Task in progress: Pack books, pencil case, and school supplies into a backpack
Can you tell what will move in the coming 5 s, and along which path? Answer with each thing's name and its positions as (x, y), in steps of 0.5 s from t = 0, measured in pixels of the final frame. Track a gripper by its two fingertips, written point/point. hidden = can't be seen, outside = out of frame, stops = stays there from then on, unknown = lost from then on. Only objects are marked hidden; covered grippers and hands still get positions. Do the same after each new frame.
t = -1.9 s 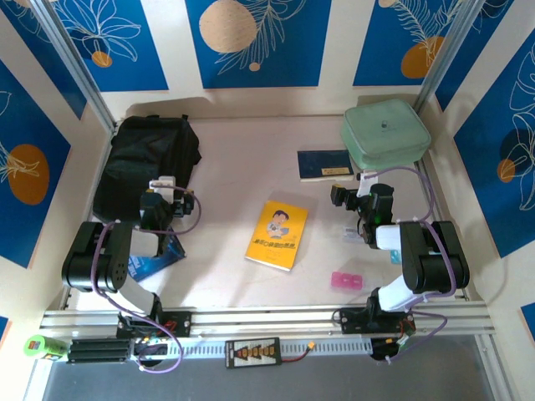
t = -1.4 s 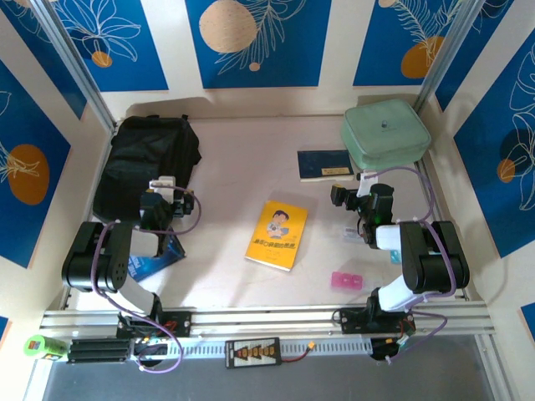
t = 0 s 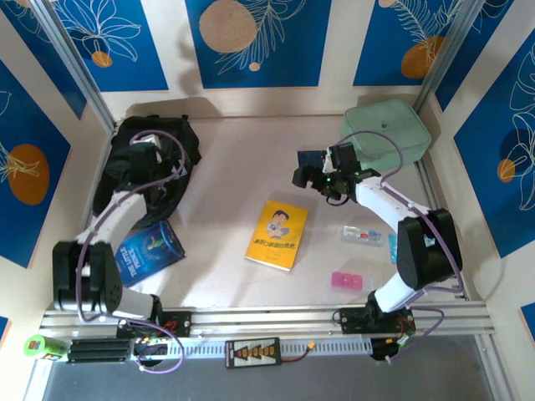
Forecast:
black backpack: (146, 171) (159, 169) (199, 166) (232, 167) (232, 168) (231, 169) (230, 175) (231, 179) stops
robot's left gripper: (151, 167)/(178, 156) (183, 157)/(206, 148) (251, 159)/(272, 158) (234, 154)/(258, 149) (206, 200)/(225, 193) (209, 217)/(223, 210) (211, 226)/(224, 220) (211, 216)/(225, 211) (240, 202)/(248, 197) (242, 198)/(250, 193) (247, 200)/(253, 196)
robot's right gripper: (305, 177)/(329, 186) (291, 178)/(315, 189) (298, 184)/(320, 198) (301, 183)/(323, 197) (265, 186)/(280, 193) (259, 195)/(268, 199) (261, 203)/(261, 203) (263, 197)/(270, 201) (272, 192)/(281, 198) stops

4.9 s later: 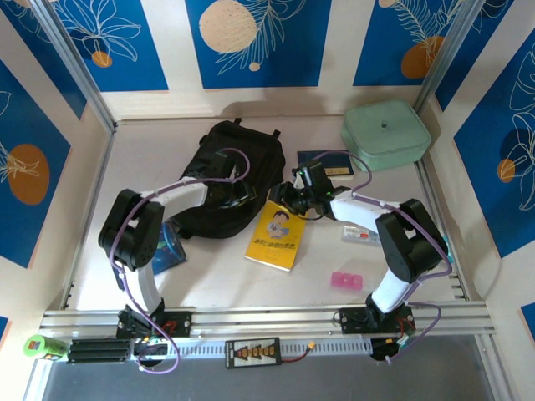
black backpack: (232, 180) (232, 180) (232, 180) (231, 180) (230, 179) (230, 176) (232, 172) (237, 172) (241, 171) (239, 170) (238, 166)
robot's left gripper: (245, 199)/(252, 195) (249, 199)/(254, 196) (247, 198)/(248, 198) (243, 201)/(243, 201) (232, 206)/(233, 206) (207, 223)/(207, 223) (209, 218)/(209, 218) (245, 206)/(246, 206) (251, 206)/(251, 206) (247, 208)/(247, 208) (247, 213)/(247, 213)
robot's right gripper: (275, 193)/(284, 199) (276, 194)/(284, 200) (276, 193)/(285, 199) (264, 187)/(275, 195) (269, 193)/(269, 193) (272, 192)/(272, 192) (270, 180)/(279, 186) (280, 193)/(293, 206) (267, 203)/(277, 215) (261, 198)/(272, 211) (261, 195)/(265, 199)

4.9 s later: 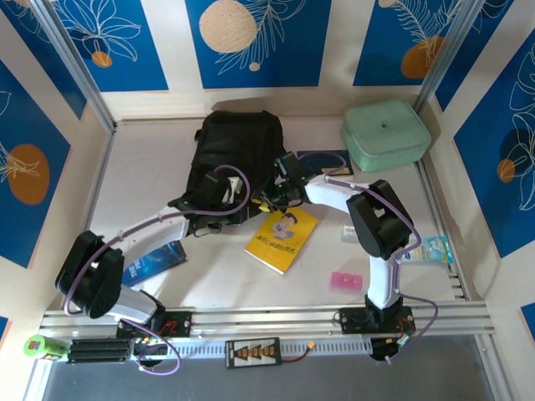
robot's left gripper: (245, 212)/(246, 212) (254, 205)/(255, 205) (224, 209)/(224, 209) (242, 217)/(243, 217) (256, 212)/(257, 212) (252, 212)/(253, 212) (237, 214)/(238, 214) (210, 218)/(210, 218) (206, 214)/(207, 214) (200, 200)/(201, 200) (198, 189)/(198, 189)
robot's right gripper: (261, 197)/(265, 201) (277, 193)/(279, 195) (283, 194)/(285, 195) (280, 187)/(282, 188) (286, 185)/(299, 195) (266, 198)/(280, 211) (272, 202)/(275, 206) (278, 202)/(279, 203) (282, 201)/(284, 202) (285, 198)/(286, 199) (285, 195)/(286, 196)

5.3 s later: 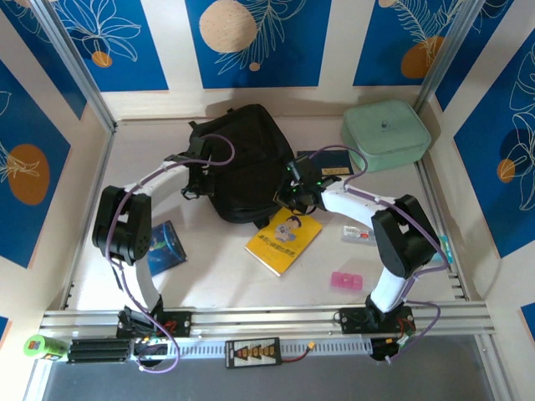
yellow book: (283, 238) (283, 238) (283, 238) (283, 238) (283, 238) (283, 238) (283, 238) (283, 238) (290, 239) (303, 240) (303, 240)
robot's left gripper: (200, 188)/(200, 188) (218, 184)/(219, 184) (219, 190)/(219, 190) (219, 193)/(219, 193) (206, 189)/(206, 189) (198, 182)/(199, 182) (168, 190)/(185, 183) (164, 226)/(188, 212) (189, 221)/(215, 212) (228, 216)/(255, 214) (274, 223)/(293, 225)
robot's right gripper: (287, 195)/(288, 196) (287, 190)/(298, 198) (269, 192)/(283, 206) (255, 191)/(265, 208) (262, 199)/(262, 200) (255, 191)/(255, 192) (236, 188)/(245, 195) (269, 212)/(286, 218) (275, 238)/(291, 241) (313, 230)/(329, 236) (333, 239)/(342, 244)

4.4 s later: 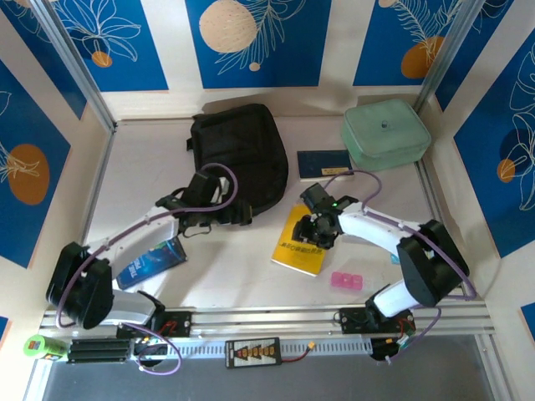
robot's left gripper: (219, 215)/(245, 211) (271, 221)/(291, 223) (277, 230)/(291, 231) (281, 235)/(290, 235) (282, 235)/(291, 235) (279, 236)/(286, 234) (282, 232)/(288, 229) (269, 234)/(281, 230) (273, 235)/(285, 232) (276, 235)/(286, 232) (289, 229)/(294, 227)
robot's right gripper: (305, 235)/(321, 240) (333, 237)/(344, 243) (331, 241)/(336, 245) (330, 241)/(335, 244) (330, 242)/(335, 245) (327, 231)/(331, 235) (331, 230)/(334, 232) (326, 233)/(330, 236) stops

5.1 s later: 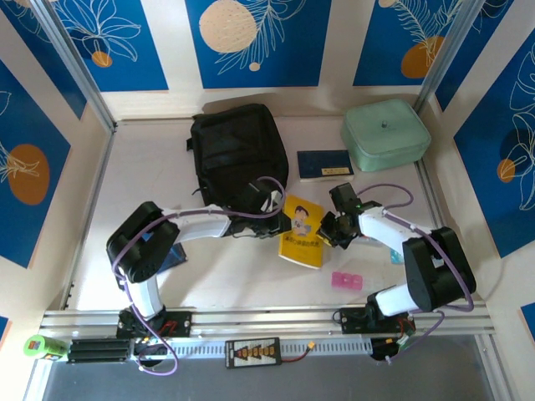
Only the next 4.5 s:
black backpack: (240, 162) (240, 162) (240, 162) (240, 162) (240, 162) (240, 162) (240, 162) (239, 175) stops
yellow book: (302, 231) (283, 192) (272, 167) (262, 143) (255, 151) (278, 167) (306, 175) (319, 181) (331, 183) (333, 185)
robot's left gripper: (290, 228)/(292, 227) (269, 192)/(272, 191) (249, 148)/(250, 146) (249, 142)/(250, 140) (244, 156)/(244, 153) (221, 186)/(242, 176) (229, 191)/(249, 195) (265, 219)/(280, 224) (269, 203)/(280, 208) (253, 210)/(263, 222)
robot's right gripper: (329, 234)/(333, 237) (323, 202)/(334, 217) (303, 162)/(306, 187) (276, 147)/(276, 166) (277, 160)/(278, 162) (296, 172)/(297, 175) (322, 182)/(323, 184) (335, 189)/(336, 192) (345, 192)/(346, 194) (346, 193)/(347, 196)

